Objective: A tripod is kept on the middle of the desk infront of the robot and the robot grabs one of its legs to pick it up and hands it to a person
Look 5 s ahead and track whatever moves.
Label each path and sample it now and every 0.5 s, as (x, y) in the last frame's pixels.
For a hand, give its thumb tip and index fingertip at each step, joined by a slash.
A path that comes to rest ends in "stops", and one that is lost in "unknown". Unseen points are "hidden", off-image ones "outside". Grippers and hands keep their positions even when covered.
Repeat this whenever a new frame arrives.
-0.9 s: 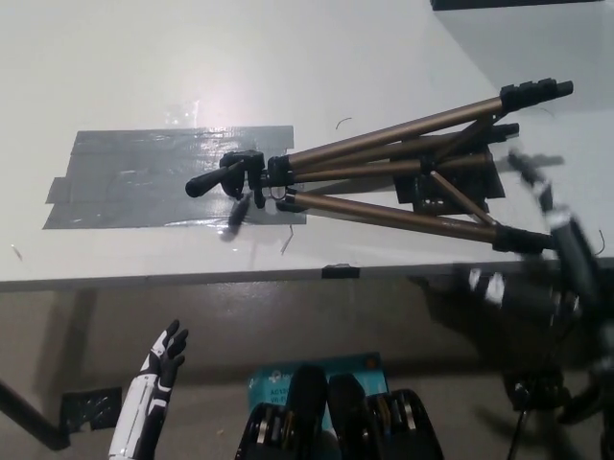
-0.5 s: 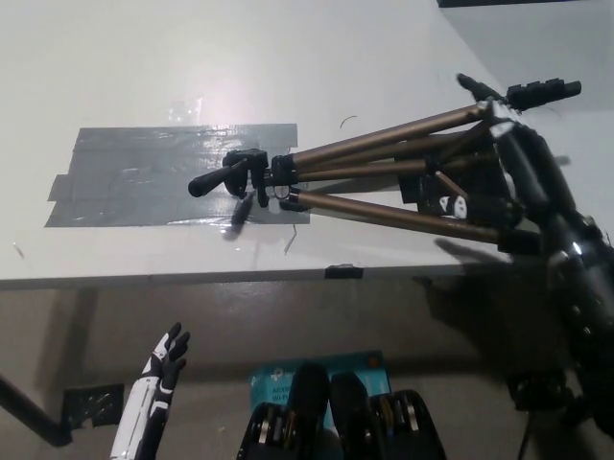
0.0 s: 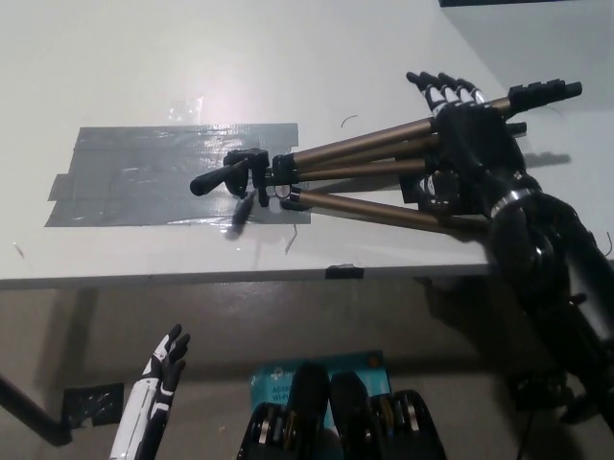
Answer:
bronze and black tripod: (393, 171) (393, 171) (391, 170) (390, 167) (329, 146) (314, 153) (337, 145) (347, 76) (309, 13) hidden hidden
left robot hand: (183, 361)/(179, 325) (187, 362)/(186, 326) (189, 359)/(189, 323) (190, 361)/(191, 318) (192, 358)/(193, 313) (193, 361)/(193, 318) (197, 357)/(199, 315) (199, 355)/(202, 313) (208, 356)/(200, 312) (208, 355)/(202, 312) (200, 351)/(199, 308)
right robot hand: (421, 186)/(408, 75) (427, 150)/(406, 41) (423, 144)/(412, 71) (420, 140)/(418, 94) (358, 75)/(338, 38) (340, 80)/(314, 44) (366, 79)/(344, 52) (379, 54)/(370, 22) (367, 76)/(368, 0) (371, 128)/(367, 0) (412, 284)/(437, 149)
human hand: outside outside outside outside outside (342, 28)/(360, 45) (329, 88)/(342, 102) (325, 49)/(336, 57) outside outside outside

